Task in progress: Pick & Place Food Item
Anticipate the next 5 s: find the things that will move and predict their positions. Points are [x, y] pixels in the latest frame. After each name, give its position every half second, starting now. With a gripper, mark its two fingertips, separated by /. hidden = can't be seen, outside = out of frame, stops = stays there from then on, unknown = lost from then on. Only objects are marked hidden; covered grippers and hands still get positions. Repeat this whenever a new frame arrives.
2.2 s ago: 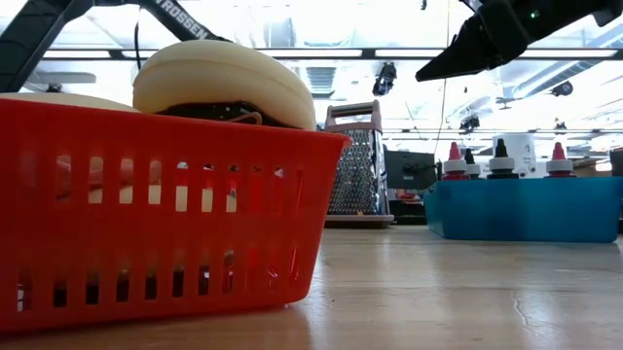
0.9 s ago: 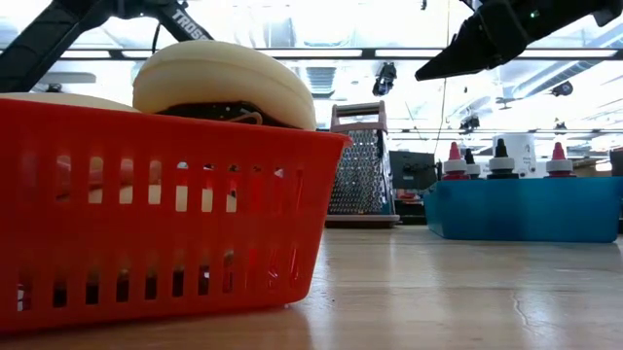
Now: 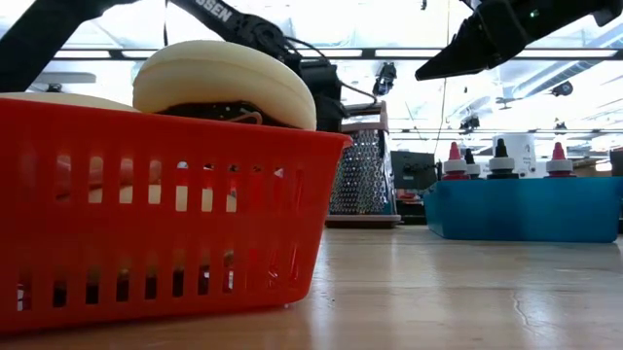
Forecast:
robot's left gripper: [310, 184]/[308, 172] [311, 189]/[320, 191] [292, 213]/[303, 217] [269, 212]/[278, 220] [269, 214]/[272, 218] [274, 211]/[274, 211] [289, 184]/[289, 184] [280, 127]/[280, 127] [272, 98]/[272, 98] [267, 83]/[267, 83] [243, 42]/[243, 42]
robot's right gripper: [417, 75]/[416, 78] [416, 77]/[417, 79] [417, 80]/[417, 80] [419, 81]/[419, 81] [419, 81]/[419, 81] [419, 82]/[419, 82] [421, 87]/[420, 86] stops

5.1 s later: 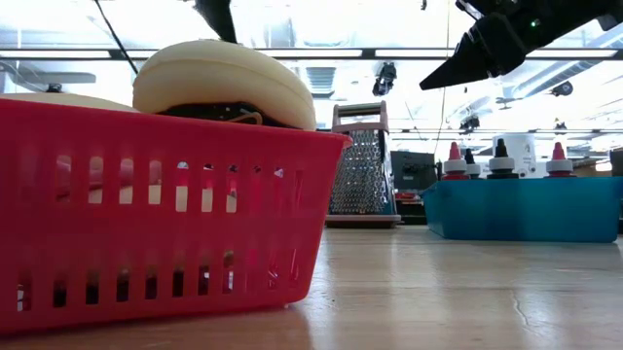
red and white food bag: hidden [188, 74] [153, 52] [98, 45] [33, 46] [0, 44] hidden [0, 107] hidden hidden hidden
robot's left gripper: [235, 35]/[235, 35] [200, 4]/[200, 4] outside outside outside outside outside outside [13, 111]/[13, 111] [81, 114]/[76, 114] [128, 98]/[110, 105]

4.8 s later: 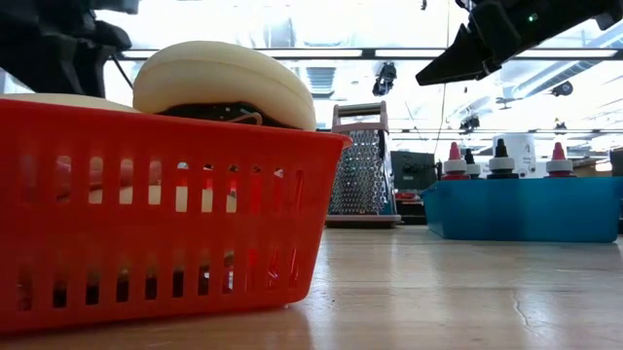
robot's left gripper: [107, 107]/[93, 110] [139, 79]/[123, 89] [123, 65]/[109, 64] [110, 116]/[91, 117] [102, 149]/[78, 149] [115, 176]/[91, 176] [105, 185]/[78, 182] [106, 199]/[80, 200] [88, 216]/[58, 217] [79, 215]/[68, 215] [101, 202]/[92, 203]
robot's right gripper: [417, 79]/[418, 83] [416, 87]/[415, 89] [410, 68]/[405, 71] [412, 60]/[404, 64] [415, 58]/[404, 62] [422, 70]/[408, 72] [425, 74]/[411, 75] [425, 74]/[411, 75] [425, 74]/[411, 75] [425, 69]/[412, 70] [425, 68]/[412, 70]

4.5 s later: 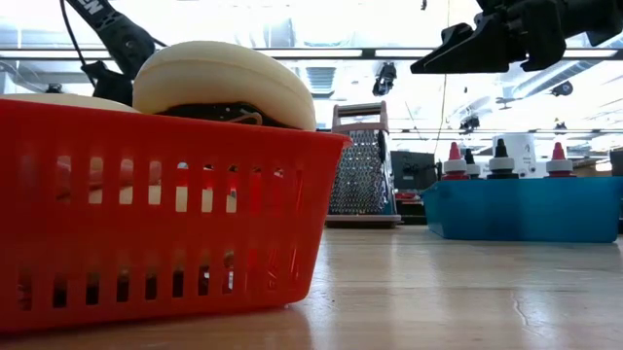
black food coloring bottle: hidden hidden hidden hidden [310, 36] [339, 49] [373, 76] [381, 92] stops
robot's left gripper: [79, 215]/[68, 215] [101, 202]/[92, 203] [115, 187]/[107, 188] [197, 129]/[193, 128] [282, 64]/[281, 61] [349, 51]/[350, 49] [385, 84]/[387, 83] [386, 94]/[388, 93] [385, 97]/[387, 95] stops
robot's right gripper: [425, 69]/[412, 70] [425, 68]/[412, 70] [424, 66]/[411, 69] [416, 21]/[404, 29] outside [410, 27]/[403, 36] [415, 56]/[410, 65] [415, 46]/[408, 58] [391, 45]/[385, 59] [385, 58]/[377, 71] [383, 60]/[375, 74]

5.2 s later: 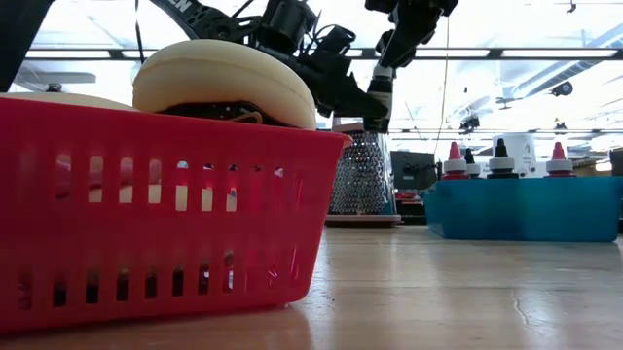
black food coloring bottle: [379, 95] [379, 95] [379, 97] [379, 97] [379, 97] [380, 100] [379, 100] [392, 108] [409, 115] [437, 130] [455, 159]
robot's left gripper: [384, 99]/[386, 98] [384, 98]/[387, 97] [384, 99]/[386, 98] [384, 98]/[386, 97] [385, 97]/[387, 96] [390, 89]/[393, 84] [392, 85]/[397, 78] [370, 107]/[371, 103] [352, 103]/[352, 98] [339, 90]/[338, 83] [339, 89]/[339, 82]
robot's right gripper: [383, 64]/[375, 77] [382, 72]/[377, 80] [381, 78]/[378, 81] [381, 77]/[378, 81] [381, 77]/[378, 81] [383, 77]/[379, 81] [382, 78]/[378, 81] [392, 85]/[388, 89] [406, 95]/[403, 97] [431, 112]/[430, 114] [453, 137]/[452, 139]

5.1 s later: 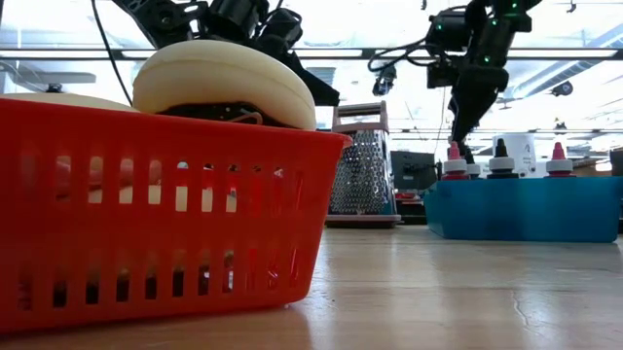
robot's left gripper: [339, 89]/[339, 82] [339, 88]/[339, 82] [339, 88]/[339, 81] [339, 88]/[339, 82] [339, 88]/[339, 81] [339, 88]/[339, 81] [339, 88]/[339, 81] [339, 88]/[339, 81] [339, 88]/[339, 81] [329, 81]/[334, 75] [315, 60]/[322, 45]
robot's right gripper: [454, 141]/[452, 143] [455, 157]/[453, 159] [447, 159]/[446, 161] [452, 172]/[451, 174] [456, 178]/[454, 180] [457, 180]/[455, 182] [458, 181]/[457, 184] [459, 181]/[457, 184] [452, 167]/[451, 172] [432, 109]/[434, 116] [428, 36]/[428, 52]

